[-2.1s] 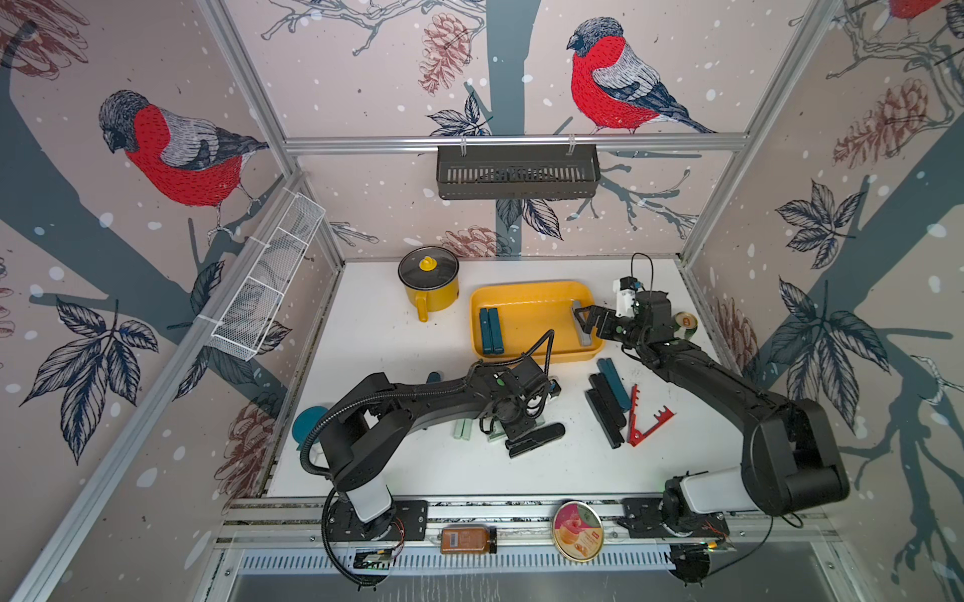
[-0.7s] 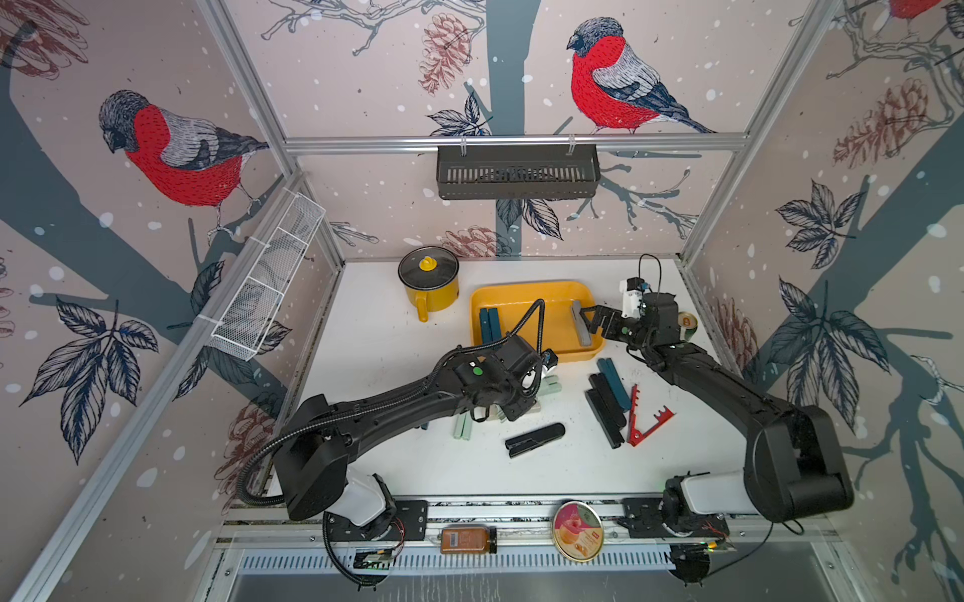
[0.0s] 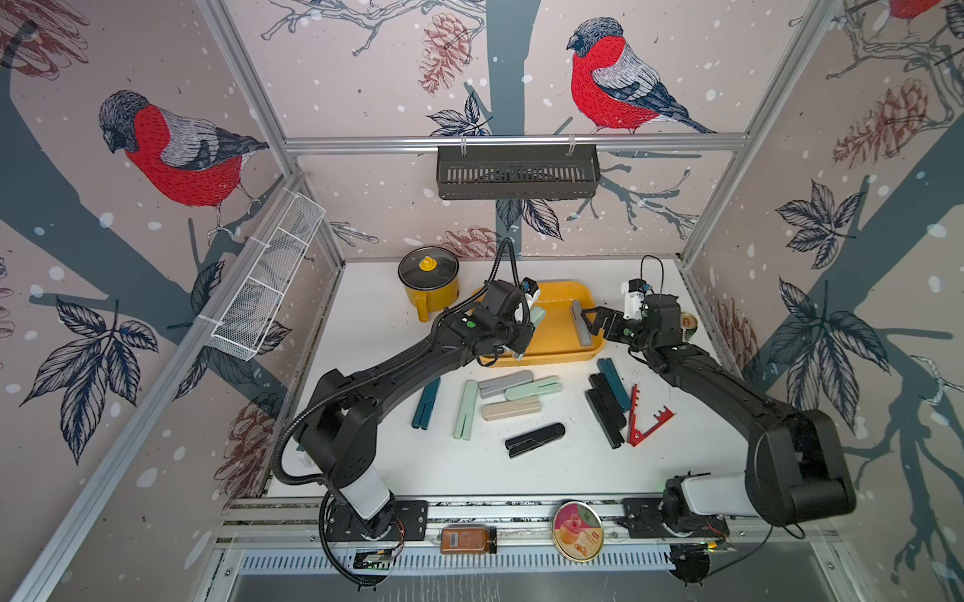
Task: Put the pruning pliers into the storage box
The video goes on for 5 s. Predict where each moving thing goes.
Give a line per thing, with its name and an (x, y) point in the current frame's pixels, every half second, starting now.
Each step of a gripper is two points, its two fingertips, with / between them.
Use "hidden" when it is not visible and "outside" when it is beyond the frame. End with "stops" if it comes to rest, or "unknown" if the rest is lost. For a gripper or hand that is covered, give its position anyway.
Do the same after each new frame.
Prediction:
robot's left gripper: (524, 325)/(533, 330) (526, 316)/(535, 316) (526, 325)/(535, 322) (518, 313)/(534, 307) (480, 293)/(511, 285) (449, 320)/(481, 311) (456, 327)/(485, 318) (465, 333)/(492, 323) stops
robot's right gripper: (583, 312)/(609, 319) (582, 310)/(609, 318) (566, 306)/(595, 313) (550, 305)/(580, 314) (524, 324)/(555, 326) (519, 336)/(548, 336) (528, 327)/(535, 327) (513, 327)/(529, 327) (503, 327)/(523, 329) (506, 325)/(518, 325) (531, 318)/(536, 318)

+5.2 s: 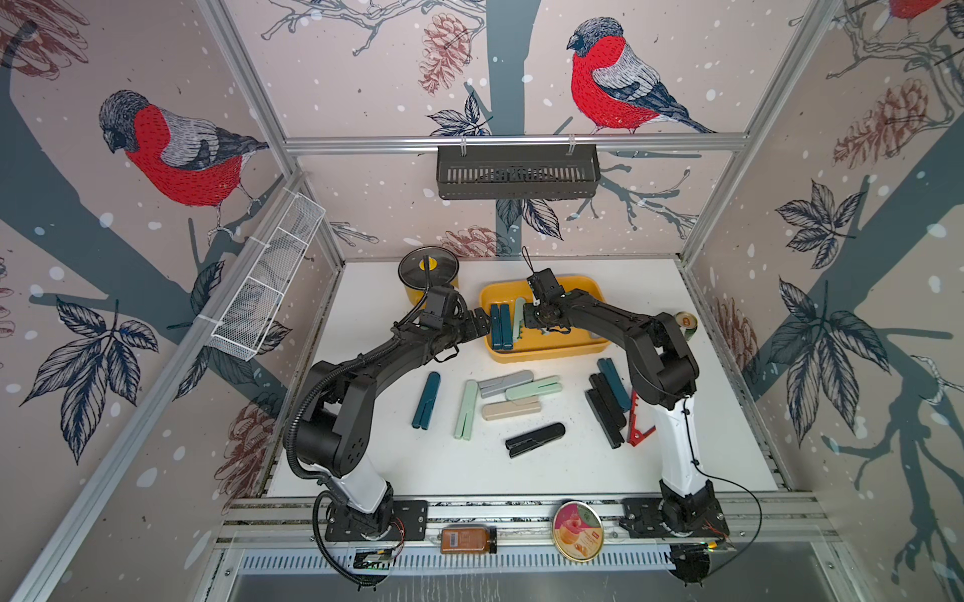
mint green pruning pliers: (520, 321) (522, 320) (524, 320) (526, 319) (534, 320) (542, 321) (545, 321) (544, 319) (540, 318) (535, 316) (529, 318)
robot's right gripper: (529, 319)/(537, 319) (526, 320)/(550, 319) (518, 315)/(549, 313) (512, 321)/(543, 318) (525, 329)/(545, 324) (538, 327)/(547, 326) (536, 325)/(550, 324) (530, 323)/(549, 323) (518, 320)/(541, 321) (524, 312)/(552, 316) (508, 311)/(533, 314)

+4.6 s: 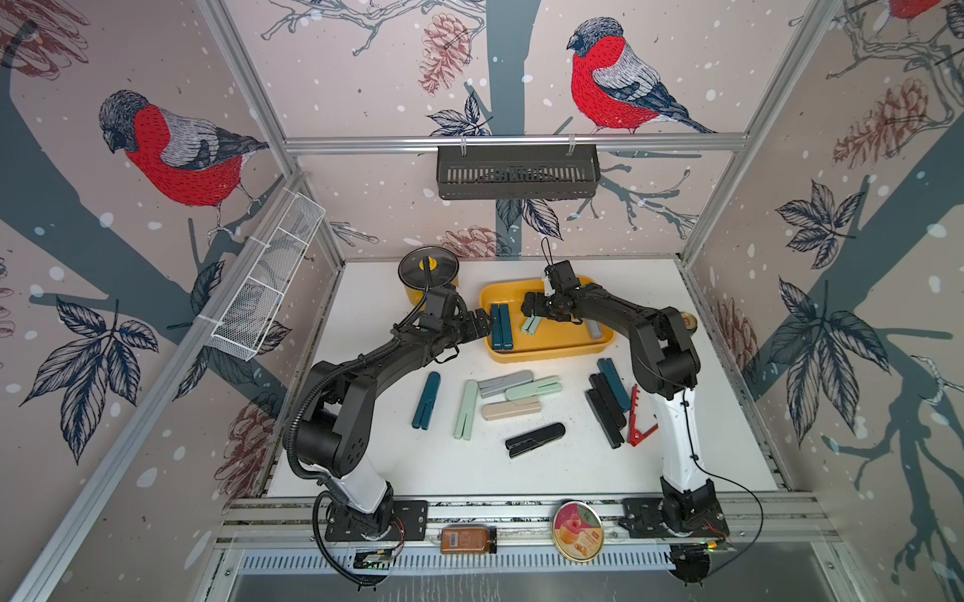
mint green pruning pliers: (533, 316) (527, 319) (523, 321) (518, 322) stops
mint green pruning pliers: (465, 409) (465, 409) (465, 409) (465, 409) (465, 409) (465, 409) (465, 409) (465, 409) (464, 403) hidden (512, 315)
robot's left gripper: (466, 331)/(492, 321) (466, 330)/(492, 321) (466, 330)/(492, 321) (461, 334)/(488, 325) (455, 355)/(485, 348) (454, 385)/(485, 382) (453, 403)/(482, 403) (454, 408)/(475, 408) (459, 404)/(469, 404) (463, 348)/(475, 348) (516, 302)/(528, 303)
robot's right gripper: (521, 309)/(548, 313) (506, 311)/(530, 314) (500, 318)/(524, 321) (496, 320)/(520, 324) (507, 308)/(533, 312) (535, 300)/(563, 304) (546, 303)/(575, 308) (552, 300)/(581, 306) (564, 300)/(593, 307) (586, 300)/(615, 310) (592, 308)/(618, 318)

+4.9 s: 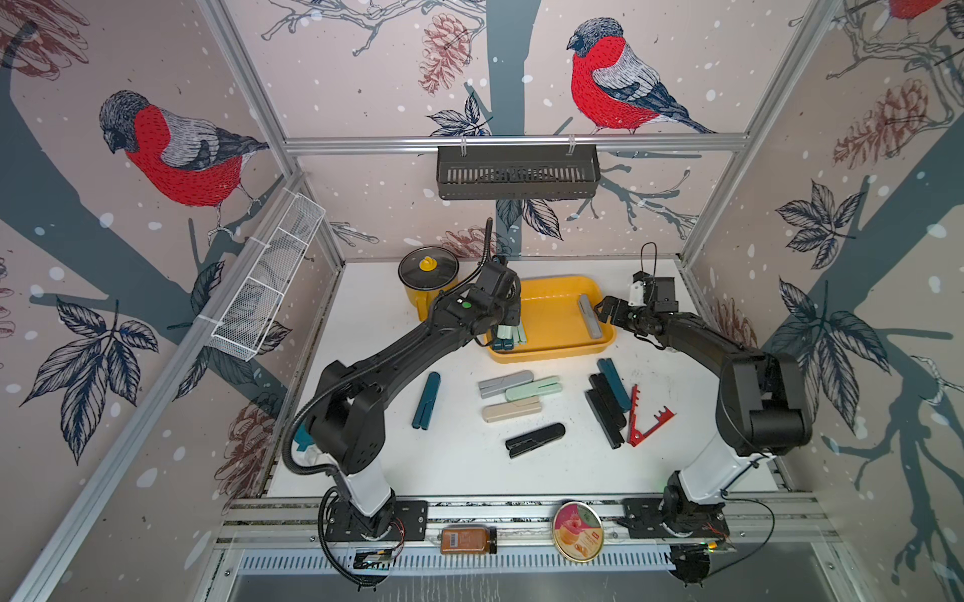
mint green pruning pliers: (508, 315) (525, 315) (534, 318) (530, 322) (530, 322) (529, 324) (529, 324) (528, 324) (526, 324) stops
robot's left gripper: (504, 305)/(515, 306) (536, 298)/(546, 299) (531, 316)/(541, 317) (525, 320)/(542, 323) (525, 319)/(542, 322) (525, 309)/(546, 312) (488, 301)/(521, 300) (414, 345)/(450, 335) (403, 390)/(438, 378) (405, 405)/(440, 391) (407, 404)/(441, 391)
robot's right gripper: (595, 308)/(622, 318) (580, 311)/(602, 319) (578, 315)/(601, 323) (584, 315)/(608, 324) (586, 316)/(610, 325) (589, 310)/(614, 320) (553, 303)/(578, 310) (523, 310)/(547, 318) (507, 311)/(529, 318) (502, 317)/(524, 324) (502, 315)/(524, 324)

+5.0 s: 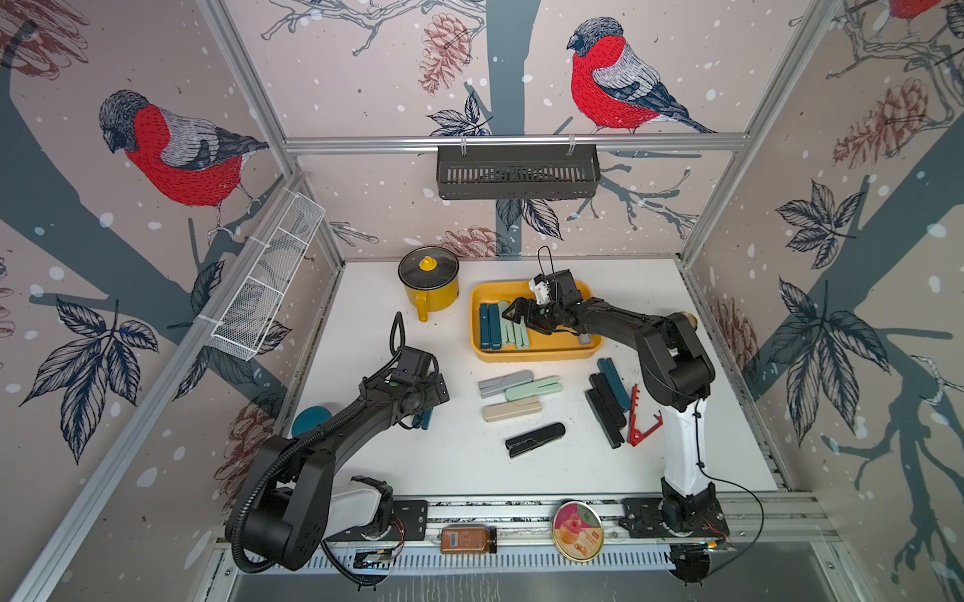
dark teal pruning pliers: (426, 400) (426, 400) (429, 399) (436, 396) (445, 373) (484, 330) (536, 310) (548, 322) (546, 326) (548, 325) (558, 324)
robot's left gripper: (407, 404)/(441, 391) (414, 402)/(442, 391) (425, 395)/(443, 389) (434, 389)/(445, 386) (438, 371)/(449, 368) (477, 311)/(488, 309) (542, 291)/(553, 291) (548, 319)/(559, 320) (544, 317)/(559, 318) (548, 316)/(558, 316) (557, 316)/(570, 315)
robot's right gripper: (502, 315)/(524, 324) (506, 311)/(527, 319) (529, 301)/(551, 310) (546, 298)/(567, 309) (554, 295)/(575, 306) (578, 293)/(599, 305) (608, 304)/(631, 319) (617, 310)/(640, 327) (620, 312)/(641, 328) (626, 315)/(646, 333) (630, 318)/(650, 336)

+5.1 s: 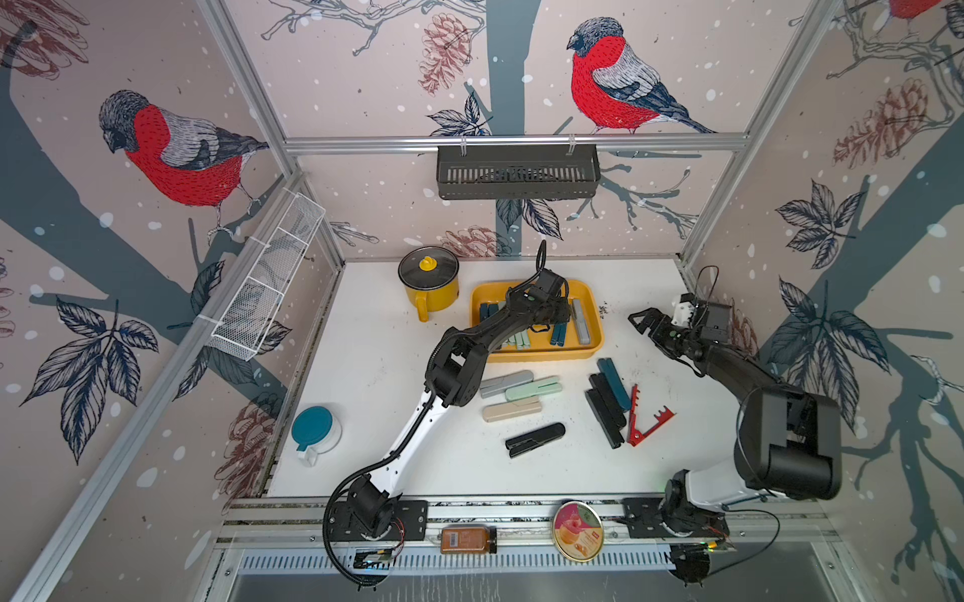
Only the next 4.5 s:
robot's left gripper: (557, 316)/(570, 314) (558, 319)/(572, 317) (558, 330)/(572, 326) (565, 333)/(579, 328) (569, 332)/(582, 327) (564, 324)/(586, 318) (549, 316)/(579, 311) (512, 308)/(541, 302) (497, 310)/(527, 303) (489, 313)/(519, 306)
robot's right gripper: (630, 318)/(650, 336) (631, 318)/(651, 336) (631, 320)/(651, 338) (631, 331)/(653, 349) (622, 346)/(649, 359) (620, 349)/(649, 360) (598, 367)/(626, 373) (589, 403)/(614, 406) (590, 408)/(609, 410) (588, 415)/(606, 417)

